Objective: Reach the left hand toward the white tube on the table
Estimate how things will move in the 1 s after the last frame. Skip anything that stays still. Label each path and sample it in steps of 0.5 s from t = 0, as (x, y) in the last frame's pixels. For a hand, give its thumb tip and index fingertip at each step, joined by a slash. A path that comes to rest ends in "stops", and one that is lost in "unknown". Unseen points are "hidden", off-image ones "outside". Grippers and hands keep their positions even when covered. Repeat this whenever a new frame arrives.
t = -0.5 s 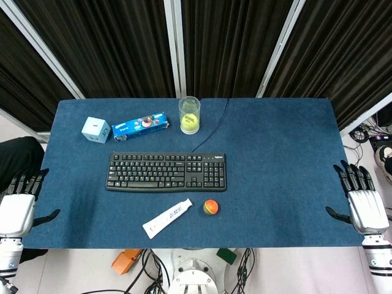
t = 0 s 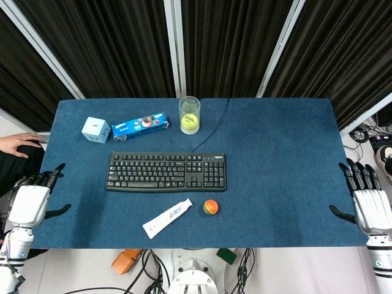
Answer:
left robot hand: (70, 205)/(65, 164) (99, 195)/(109, 178) (102, 197)/(114, 183)
person's left hand: (28, 157)/(42, 146) (30, 157)/(40, 150) (21, 160)/(34, 152)
person's right hand: outside (14, 232)/(22, 238) (16, 222)/(24, 228)

